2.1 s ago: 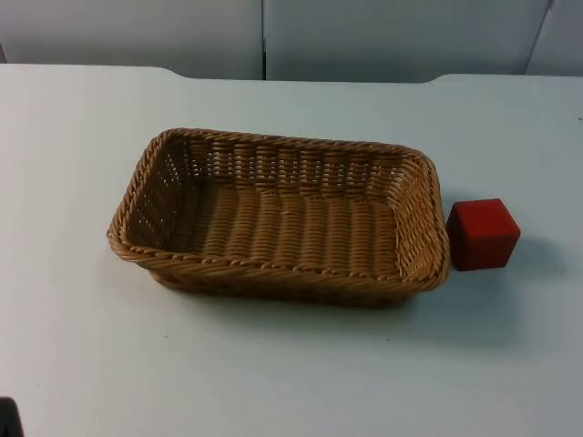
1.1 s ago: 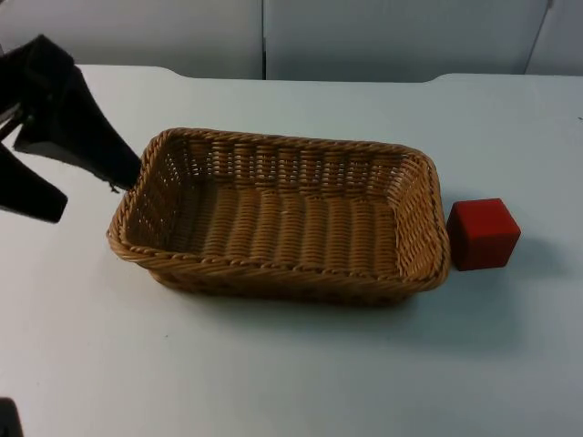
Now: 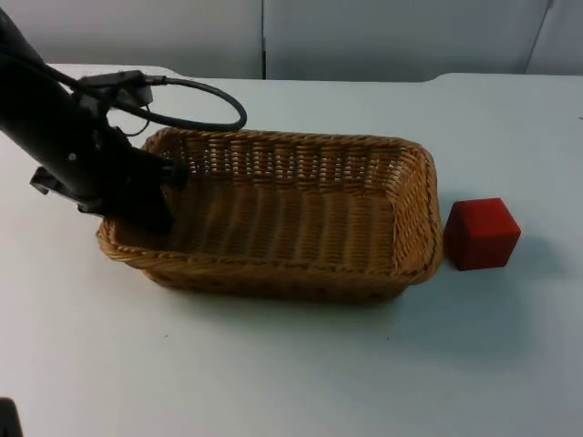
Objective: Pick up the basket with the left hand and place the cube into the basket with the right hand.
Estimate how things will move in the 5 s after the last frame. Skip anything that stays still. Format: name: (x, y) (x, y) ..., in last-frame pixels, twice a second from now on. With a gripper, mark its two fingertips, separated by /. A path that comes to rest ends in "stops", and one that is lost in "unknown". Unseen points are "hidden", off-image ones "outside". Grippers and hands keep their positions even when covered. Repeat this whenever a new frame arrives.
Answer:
brown wicker basket: (273, 214) (258, 172) (251, 121) (249, 115) (249, 115) (249, 115) (249, 115) (245, 108) (242, 104) stops
red cube: (482, 234) (482, 234) (482, 234) (482, 234) (482, 234) (482, 234) (482, 234) (482, 234) (488, 226) hidden (326, 15)
left gripper: (164, 225)/(138, 228) (142, 168)/(121, 170) (128, 122)/(109, 125) (127, 118)/(108, 121) (127, 118)/(108, 121) (127, 118)/(108, 121) (127, 118)/(108, 121) (125, 113)/(106, 116) (123, 109)/(103, 112) stops
right gripper: outside outside outside outside outside outside (547, 189)/(581, 193) (445, 197)/(542, 195) (460, 219)/(522, 213) outside (302, 8)/(369, 0)

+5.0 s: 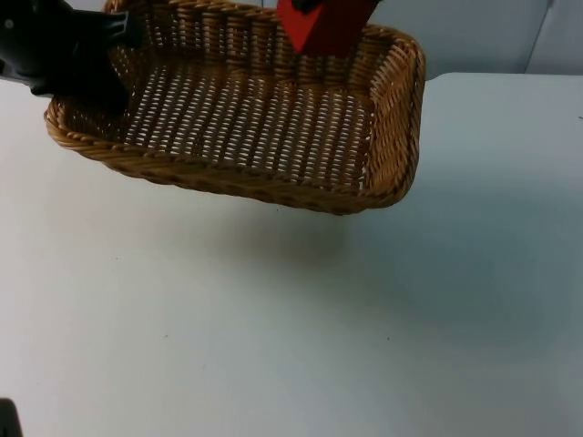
brown wicker basket: (240, 104) (239, 108) (239, 110) (244, 102) (249, 94) (256, 117) (266, 159) (276, 202) stops
red cube: (326, 15) (304, 116) (302, 125) (308, 114) (314, 103) (323, 123) (335, 165) (346, 207) stops
left gripper: (121, 107)/(102, 110) (119, 108)/(100, 111) (119, 108)/(100, 111) (125, 105)/(106, 108) (131, 102)/(111, 104) (138, 101)/(113, 105) (146, 104)/(113, 109) (154, 106)/(113, 113) outside outside outside
right gripper: (302, 8)/(369, 0) (280, 101)/(341, 88) outside outside outside outside outside outside outside outside outside

